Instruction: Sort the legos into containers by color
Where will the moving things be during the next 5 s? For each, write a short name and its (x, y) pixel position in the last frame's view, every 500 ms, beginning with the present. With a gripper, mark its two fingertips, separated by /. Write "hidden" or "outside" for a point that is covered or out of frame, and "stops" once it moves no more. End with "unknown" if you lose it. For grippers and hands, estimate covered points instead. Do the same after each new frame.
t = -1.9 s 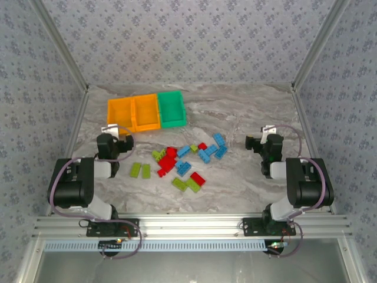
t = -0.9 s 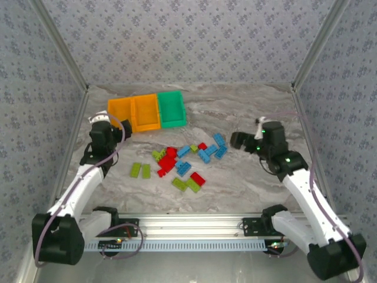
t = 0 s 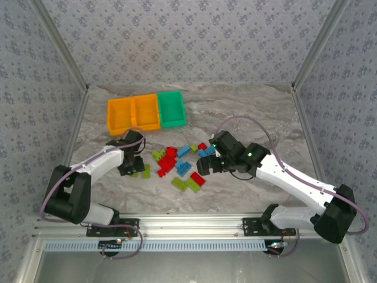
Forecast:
long green brick: (135, 170) (133, 166) (129, 147) (121, 115) stops
small red square brick: (172, 153) (172, 153) (172, 153) (172, 153) hidden hidden hidden hidden hidden (177, 111) (177, 111)
robot's left gripper: (128, 172)/(139, 169) (129, 171)/(135, 169) (115, 127)/(121, 125) (114, 120)/(122, 117) (123, 122)/(136, 118) (119, 169)/(135, 164) (119, 169)/(140, 162) (119, 167)/(140, 160) (133, 164)/(155, 161) (173, 152)/(187, 158) (181, 150)/(187, 154)
robot's right gripper: (201, 167)/(222, 163) (196, 166)/(217, 161) (197, 160)/(219, 155) (200, 161)/(223, 157) (188, 162)/(210, 157) (166, 153)/(178, 149) (171, 147)/(176, 145) (169, 107)/(176, 105) (172, 112)/(185, 108) (219, 153)/(238, 149) (224, 162)/(243, 159)

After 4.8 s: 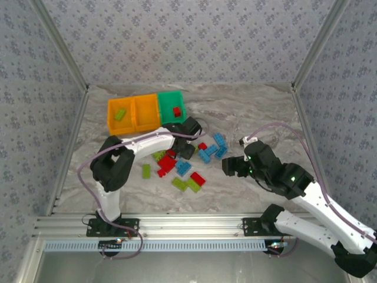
long blue brick: (183, 152) (171, 139) (158, 126) (149, 116) (150, 116) (151, 116) (151, 116) hidden hidden hidden (148, 109)
long blue brick: (221, 152) (221, 152) (221, 152) (221, 152) (221, 152) (221, 152) hidden hidden (151, 120) stops
robot's left gripper: (178, 148)/(187, 154) (183, 151)/(187, 152) (139, 106)/(143, 106) (142, 110)/(149, 109) (161, 126)/(172, 131) (151, 156)/(165, 175) (129, 142)/(151, 154) (94, 142)/(120, 139) (93, 143)/(117, 138) (109, 155)/(128, 146) (136, 174)/(152, 171)
robot's right gripper: (225, 162)/(244, 159) (221, 162)/(240, 159) (220, 161)/(239, 159) (221, 163)/(241, 161) (221, 152)/(239, 155) (219, 149)/(228, 151) (217, 141)/(222, 142) (154, 118)/(159, 116) (142, 110)/(152, 106) (145, 119)/(156, 112) (186, 165)/(201, 156)

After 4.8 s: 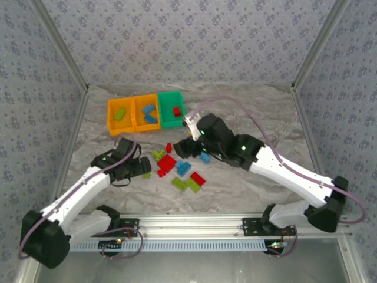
long green brick: (146, 171) hidden hidden hidden (125, 120) hidden (128, 123) stops
small red brick: (169, 147) (169, 147) (169, 147) (169, 147) (169, 147) (169, 147) (169, 147) (169, 147) (169, 136) (169, 122) (170, 110)
robot's left gripper: (128, 172)/(145, 166) (141, 175)/(150, 173) (141, 160)/(147, 159) (114, 111)/(119, 108) (116, 115)/(123, 110) (128, 113)/(138, 110) (142, 155)/(155, 163) (138, 155)/(157, 168) (136, 154)/(156, 168) stops
robot's right gripper: (175, 144)/(189, 135) (188, 167)/(205, 159) (185, 166)/(202, 158) (187, 163)/(205, 155) (198, 162)/(217, 155) (192, 157)/(212, 152) (164, 140)/(181, 140) (165, 145)/(176, 145) (176, 141)/(181, 142) (165, 98)/(170, 97) (165, 99)/(176, 97)

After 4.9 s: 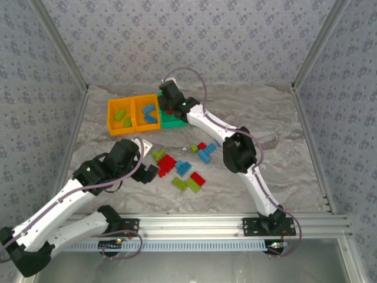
green studded brick: (161, 155) (161, 155) (161, 155) (161, 156) (161, 156) hidden (122, 122) stops
robot's left gripper: (134, 154)/(154, 167) (144, 150)/(161, 155) (160, 151)/(167, 153) (160, 149)/(166, 151) (162, 151)/(164, 152) (126, 107)/(128, 107) (114, 104)/(120, 102) (160, 123)/(170, 126) (165, 161)/(179, 181) (162, 160)/(176, 180) (157, 158)/(171, 178)
robot's right gripper: (163, 99)/(174, 97) (192, 129)/(210, 122) (201, 171)/(219, 161) (203, 172)/(222, 163) (203, 170)/(222, 162) (199, 163)/(218, 157) (203, 162)/(223, 157) (215, 149)/(235, 148) (217, 138)/(229, 138) (213, 135)/(225, 135) (214, 138)/(221, 137)

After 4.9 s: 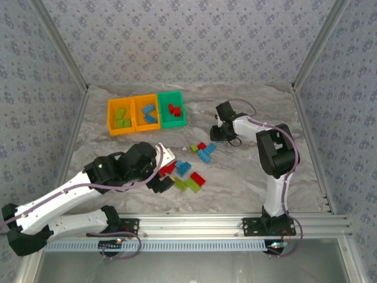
long blue brick: (219, 137) hidden hidden hidden (141, 119) stops
robot's left gripper: (158, 158)/(172, 178) (149, 152)/(166, 171) (127, 143)/(149, 157) (123, 142)/(146, 154) (125, 146)/(149, 151) (135, 155)/(155, 157) (144, 151)/(156, 152) (148, 153)/(159, 153) (148, 154)/(155, 154) (118, 108)/(124, 106) (115, 107)/(127, 103)
robot's right gripper: (213, 138)/(221, 138) (203, 128)/(209, 127) (153, 119)/(158, 117) (143, 109)/(152, 105) (169, 129)/(183, 120) (191, 168)/(209, 156) (194, 166)/(213, 156) (193, 167)/(212, 156) (191, 166)/(211, 156) (191, 165)/(211, 156) (193, 163)/(213, 154)

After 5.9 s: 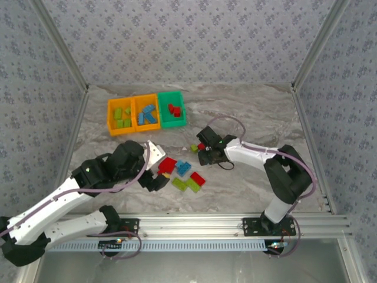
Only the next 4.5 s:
long blue brick: hidden (199, 156) hidden hidden (163, 119) (146, 114) (148, 115) stops
robot's left gripper: (152, 156)/(167, 175) (147, 158)/(162, 177) (147, 157)/(162, 176) (146, 157)/(162, 175) (129, 146)/(151, 158) (110, 142)/(135, 147) (117, 143)/(141, 147) (146, 168)/(165, 171) (152, 174)/(164, 175) (153, 175)/(159, 175)
robot's right gripper: (204, 159)/(215, 157) (201, 162)/(208, 160) (195, 161)/(208, 154) (199, 160)/(204, 158) (171, 131)/(176, 129) (146, 115)/(152, 111) (155, 118)/(164, 111) (192, 166)/(207, 153) (200, 168)/(219, 157) (193, 172)/(210, 161)

